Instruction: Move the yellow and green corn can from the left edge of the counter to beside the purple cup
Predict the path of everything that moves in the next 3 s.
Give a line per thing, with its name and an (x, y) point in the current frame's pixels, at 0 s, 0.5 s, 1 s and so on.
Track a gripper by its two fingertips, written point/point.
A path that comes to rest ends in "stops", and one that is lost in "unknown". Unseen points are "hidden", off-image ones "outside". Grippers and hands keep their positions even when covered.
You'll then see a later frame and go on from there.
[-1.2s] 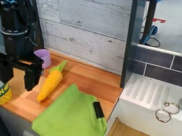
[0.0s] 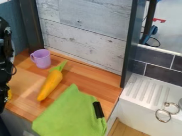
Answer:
yellow and green corn can: (2, 93) (2, 93) (6, 87) (17, 76) (24, 72) stops
black robot gripper: (0, 112)/(0, 102) (0, 114)/(0, 106) (1, 110)/(0, 103) (12, 97)/(4, 91) (16, 87)/(4, 80) (21, 70)/(6, 63) (33, 55)/(16, 47)

